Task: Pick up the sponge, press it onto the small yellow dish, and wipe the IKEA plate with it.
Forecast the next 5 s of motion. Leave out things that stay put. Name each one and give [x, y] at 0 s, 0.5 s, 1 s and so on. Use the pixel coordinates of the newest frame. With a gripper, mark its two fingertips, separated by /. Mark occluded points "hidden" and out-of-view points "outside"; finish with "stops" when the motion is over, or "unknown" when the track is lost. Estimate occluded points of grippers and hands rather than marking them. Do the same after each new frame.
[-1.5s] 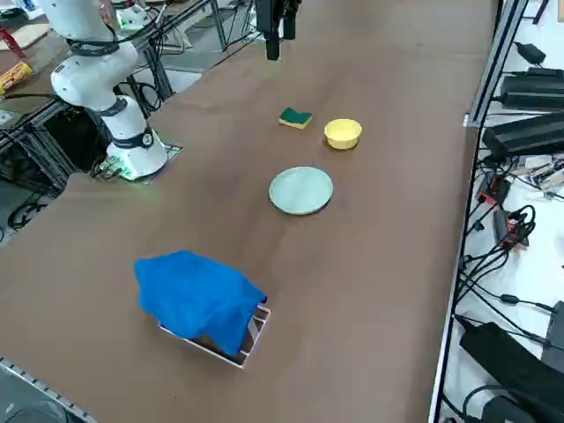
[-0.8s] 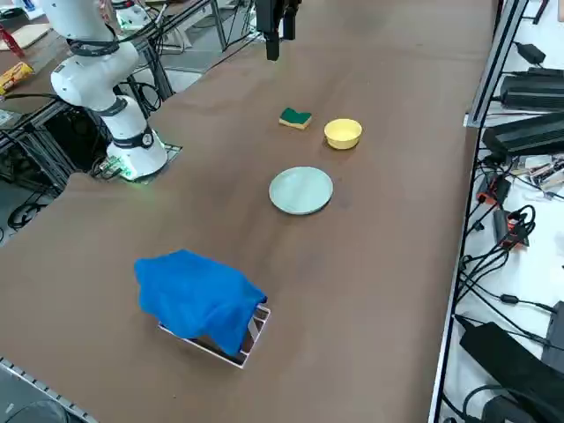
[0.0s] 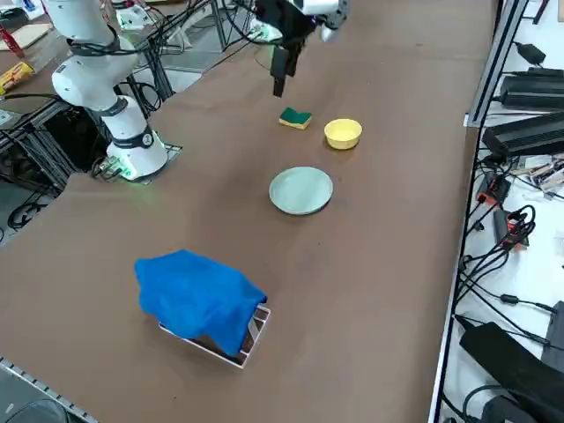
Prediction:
green and yellow sponge: [295, 118] [295, 118] [295, 118] [295, 118] [295, 118] [295, 118] [296, 118] [296, 119] [299, 118] [306, 109] [313, 100]
gripper: [277, 94]/[290, 75] [292, 101]/[304, 85] [292, 103]/[305, 89] [293, 107]/[304, 93] [289, 119]/[300, 105] [286, 122]/[296, 109] [286, 124]/[295, 112] [288, 124]/[294, 116] [291, 122]/[294, 118] [293, 115]/[296, 112] [305, 101]/[307, 98]

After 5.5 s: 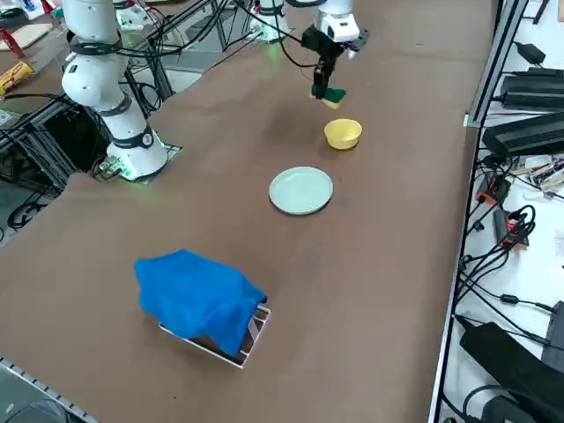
green and yellow sponge: [329, 96] [331, 107] [333, 117] [336, 128] [337, 130] [338, 131] [342, 130] [348, 125] [337, 131] [326, 137] [310, 153]
gripper: [319, 97]/[322, 93] [326, 107]/[329, 102] [327, 121]/[329, 116] [328, 128]/[331, 123] [329, 134]/[331, 128] [330, 135]/[332, 129] [332, 135]/[334, 129] [343, 124]/[345, 119] [345, 105]/[347, 99] [328, 124]/[331, 118] [303, 156]/[307, 150]

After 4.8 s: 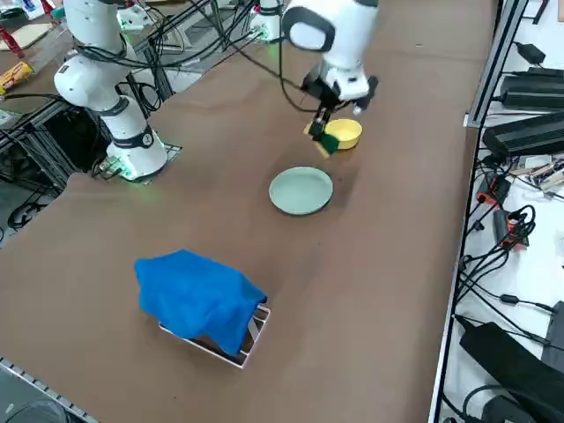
green and yellow sponge: [321, 140] [300, 166] [288, 182] [287, 189] [293, 194] [308, 195] [311, 190] [311, 183] [304, 178] [289, 177] [282, 184]
gripper: [317, 138]/[320, 132] [290, 168]/[293, 162] [281, 180]/[284, 174] [279, 185]/[283, 179] [283, 198]/[286, 191] [301, 198]/[304, 191] [309, 189]/[311, 184] [309, 183]/[311, 177] [297, 173]/[299, 168] [280, 174]/[283, 169] [276, 179]/[279, 174]

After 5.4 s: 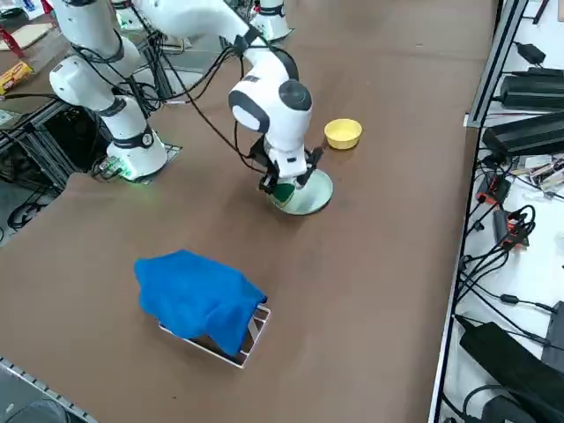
green and yellow sponge: [278, 192] [282, 197] [287, 202] [298, 197] [308, 192] [314, 187] [306, 184] [297, 181] [296, 184] [297, 189] [298, 194]
gripper: [270, 189]/[273, 184] [270, 198]/[273, 192] [280, 205]/[283, 199] [292, 206]/[294, 200] [307, 195]/[309, 189] [311, 186]/[313, 180] [305, 180]/[308, 175] [291, 180]/[294, 175] [282, 187]/[285, 182] [279, 195]/[282, 189] [286, 197]/[288, 191]

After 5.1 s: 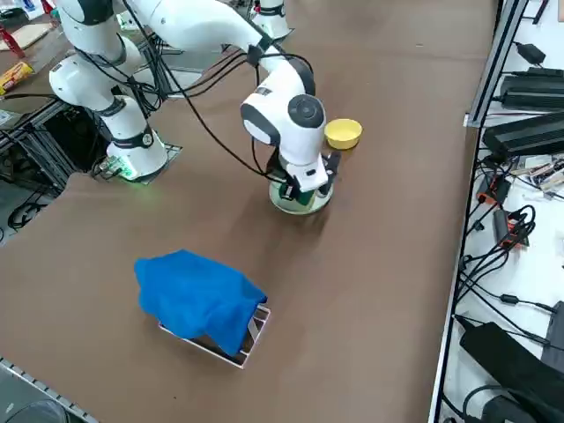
green and yellow sponge: [298, 196] [300, 169] [303, 143] [304, 122] [300, 118] [296, 118] [293, 119] stops
gripper: [290, 197]/[292, 190] [305, 190]/[307, 184] [311, 157]/[312, 151] [296, 124]/[298, 119] [294, 122]/[296, 117] [290, 119]/[293, 115] [286, 119]/[289, 115] [282, 123]/[289, 114] [284, 121]/[296, 106] [301, 96]/[315, 79] [318, 77]/[334, 58]

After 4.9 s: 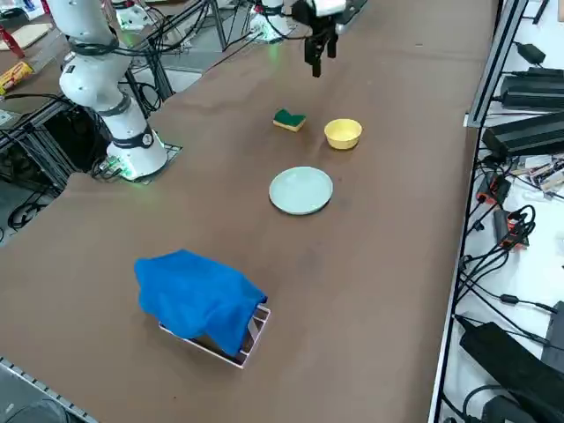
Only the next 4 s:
gripper: [317, 76]/[332, 58] [311, 79]/[327, 58] [300, 70]/[316, 52] [289, 58]/[309, 39] stops

